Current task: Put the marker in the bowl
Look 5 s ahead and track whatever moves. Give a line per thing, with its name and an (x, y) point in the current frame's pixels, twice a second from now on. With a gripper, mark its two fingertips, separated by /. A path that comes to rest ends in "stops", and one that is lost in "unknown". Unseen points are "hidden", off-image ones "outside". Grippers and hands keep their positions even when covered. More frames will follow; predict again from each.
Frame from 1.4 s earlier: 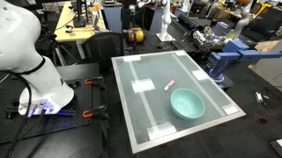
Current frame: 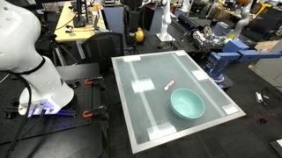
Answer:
gripper: (132, 42)/(127, 35) (144, 49)/(133, 40) (160, 57)/(146, 48) (165, 63)/(152, 55) (165, 63)/(152, 55) (167, 66)/(154, 58) (171, 71)/(158, 63) (177, 77)/(164, 70) (176, 83)/(163, 76) (175, 86)/(163, 78) (176, 87)/(163, 80)

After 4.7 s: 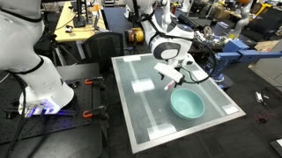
red and white marker: (170, 84) (170, 84) (170, 84) (170, 83) (177, 77) (184, 76) (190, 81) (189, 89) (186, 96) (185, 100) (185, 104)
gripper: (175, 86)/(163, 80) (176, 86)/(164, 80) (173, 84)/(167, 81) (172, 82)/(170, 81) (179, 76)/(176, 75) (191, 71)/(188, 70) (197, 79)/(195, 77) (193, 89)/(191, 87) (189, 98)/(187, 95) (189, 101)/(188, 97) (195, 101)/(191, 90)

